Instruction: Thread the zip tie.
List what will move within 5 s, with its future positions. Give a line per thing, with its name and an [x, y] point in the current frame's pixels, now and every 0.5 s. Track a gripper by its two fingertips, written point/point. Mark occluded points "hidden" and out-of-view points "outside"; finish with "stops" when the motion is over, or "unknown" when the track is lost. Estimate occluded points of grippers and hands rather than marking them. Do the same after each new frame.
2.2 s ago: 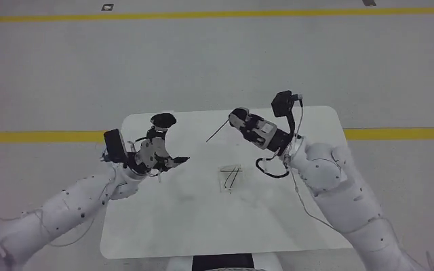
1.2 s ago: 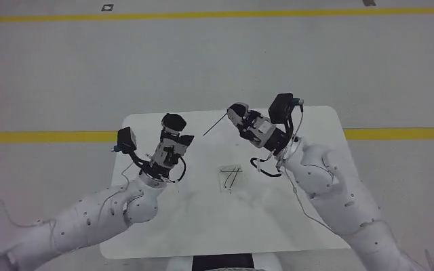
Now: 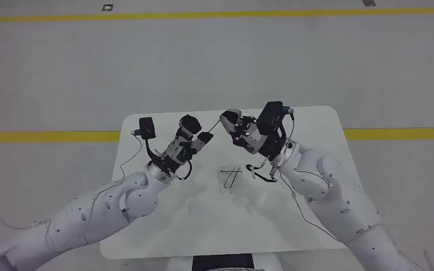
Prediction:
black zip tie: [210, 130] [210, 130] [210, 131] [210, 132] [209, 132] [207, 130] [204, 133] [201, 132] [196, 130] [191, 129] [187, 130]
robot's left gripper: [195, 118]/[210, 136] [198, 119]/[212, 134] [208, 123]/[213, 128] [212, 127]/[216, 131] [216, 130]/[216, 130] [211, 128]/[212, 128] [207, 129]/[207, 129] [207, 131]/[207, 131] [201, 127]/[202, 127] [196, 128]/[197, 128] [193, 129]/[193, 129]
robot's right gripper: [220, 117]/[220, 116] [220, 116]/[221, 116] [220, 116]/[221, 116] [217, 120]/[218, 120] [217, 121]/[217, 121] [218, 120]/[219, 118] [225, 128]/[249, 100] stops

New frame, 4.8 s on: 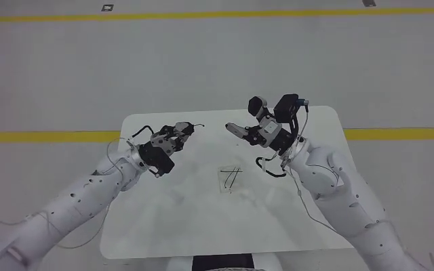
robot's left gripper: [194, 126]/[194, 126] [190, 130]/[191, 131] [186, 131]/[186, 131] [190, 132]/[190, 133] [190, 132]/[190, 133] [190, 132]/[190, 133] [190, 132]/[190, 133] [190, 132]/[190, 133] [190, 132]/[190, 133] [190, 132]/[190, 133] [150, 102]/[183, 143]
robot's right gripper: [226, 129]/[252, 100] [221, 133]/[253, 89] [220, 148]/[243, 100] [215, 149]/[230, 103] [209, 157]/[221, 110] [202, 149]/[207, 122] [199, 143]/[203, 126] [198, 137]/[200, 128] [198, 133]/[199, 132] [199, 131]/[199, 131] [207, 122]/[207, 121]

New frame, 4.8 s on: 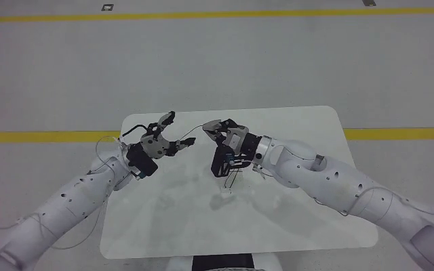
black zip tie: [192, 130] [197, 125] [203, 117] [210, 109] [213, 109] [215, 109] stops
robot's left gripper: [174, 114]/[195, 141] [155, 109]/[181, 155] [158, 110]/[183, 146] [168, 114]/[185, 132] [149, 114]/[172, 149] [163, 115]/[183, 132] [160, 109]/[177, 117] [164, 98]/[178, 99] [169, 107]/[148, 82] [173, 119]/[149, 98] [184, 132]/[152, 107]
robot's right gripper: [203, 126]/[203, 126] [211, 118]/[211, 118] [216, 108]/[216, 108] [223, 104]/[223, 103] [225, 105]/[225, 105] [228, 107]/[228, 106] stops

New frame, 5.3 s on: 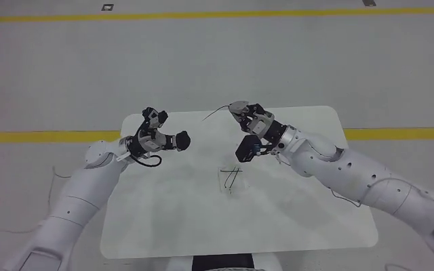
black zip tie: [216, 110] [207, 116] [206, 119] [201, 128] stops
robot's left gripper: [191, 140]/[164, 114] [199, 141]/[173, 113] [198, 141]/[173, 113] [198, 141]/[173, 113] [202, 143]/[177, 114] [205, 142]/[181, 115] [205, 136]/[186, 115] [209, 138]/[192, 118] [214, 144]/[198, 124] [211, 137]/[195, 119] [208, 131]/[196, 117]
robot's right gripper: [229, 106]/[229, 106] [220, 110]/[220, 110] [219, 112]/[219, 111] [210, 124]/[210, 124] [209, 125]/[209, 124] [211, 117]/[211, 116] [210, 123]/[211, 123] stops

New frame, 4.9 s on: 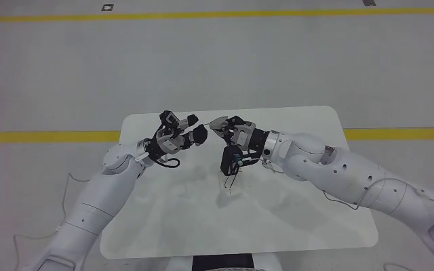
black zip tie: [199, 127] [198, 127] [198, 126] [198, 126] [198, 126] [196, 126] [181, 126] [147, 133] [140, 137] [131, 138] [130, 137]
robot's left gripper: [207, 131]/[196, 117] [208, 128]/[201, 118] [206, 123]/[205, 121] [208, 124]/[205, 119] [209, 123]/[206, 120] [207, 122]/[206, 122] [197, 123]/[196, 123] [151, 134]/[150, 133] [149, 132]/[149, 132] [136, 134]/[135, 134] [136, 132]/[135, 132]
robot's right gripper: [210, 124]/[210, 124] [210, 124]/[210, 124] [210, 124]/[210, 124] [210, 124]/[210, 124] [210, 124]/[210, 124] [210, 124]/[210, 124] [211, 141]/[216, 107] [213, 146]/[219, 103] stops

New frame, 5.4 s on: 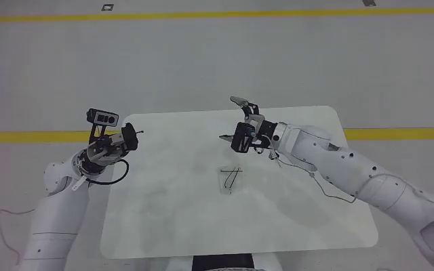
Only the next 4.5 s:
black zip tie: [128, 135] [128, 135] [128, 135] [128, 135] [128, 135] [141, 138] [155, 140] stops
robot's left gripper: [136, 132]/[135, 132] [136, 132]/[135, 132] [136, 132]/[135, 132] [136, 132]/[135, 132] [136, 132]/[135, 132] [147, 136]/[147, 136] [164, 136]/[163, 136] stops
robot's right gripper: [220, 140]/[234, 95] [223, 141]/[238, 98] [220, 163]/[230, 122] [220, 165]/[233, 128] [225, 177]/[242, 148] [225, 180]/[242, 150] [226, 183]/[242, 153] [226, 192]/[239, 158] [223, 190]/[235, 154] [226, 185]/[233, 161]

